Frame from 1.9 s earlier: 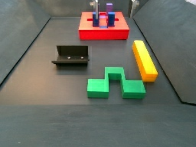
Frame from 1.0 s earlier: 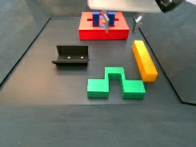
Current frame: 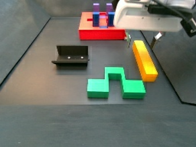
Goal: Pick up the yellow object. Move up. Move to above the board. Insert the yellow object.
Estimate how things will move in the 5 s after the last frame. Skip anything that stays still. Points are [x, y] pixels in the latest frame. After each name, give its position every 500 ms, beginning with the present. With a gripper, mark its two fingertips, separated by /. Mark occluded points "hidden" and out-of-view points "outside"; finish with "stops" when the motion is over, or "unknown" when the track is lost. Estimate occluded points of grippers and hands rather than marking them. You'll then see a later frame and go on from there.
long yellow block: [144, 60] [144, 60] [144, 60] [144, 60] [144, 60] [145, 60] [146, 60] [145, 58] [146, 58] [150, 46] [170, 11]
gripper: [127, 46]/[150, 48] [131, 52]/[153, 53] [131, 54]/[153, 55] [132, 58]/[153, 59] [133, 60]/[154, 61] [136, 59]/[149, 60] [139, 60]/[148, 60] [138, 58]/[147, 59] [139, 58]/[148, 59] [142, 47]/[152, 47] [155, 8]/[168, 8]

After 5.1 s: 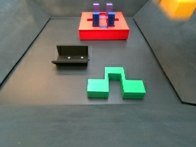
long yellow block: [175, 3] hidden hidden hidden hidden hidden hidden [104, 2] [104, 3] [104, 6] [103, 9]
gripper: outside outside outside outside outside outside outside outside [99, 3]/[106, 3] [99, 5]/[107, 5] [98, 9]/[106, 9]

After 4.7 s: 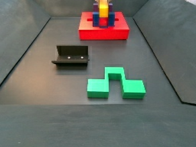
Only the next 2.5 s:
long yellow block: [104, 7] [103, 11] [103, 15] [104, 17] stops
gripper: [99, 6]/[106, 6] [99, 10]/[106, 10] [99, 15]/[106, 15] [99, 17]/[106, 17] [99, 18]/[106, 17] [98, 19]/[105, 18]

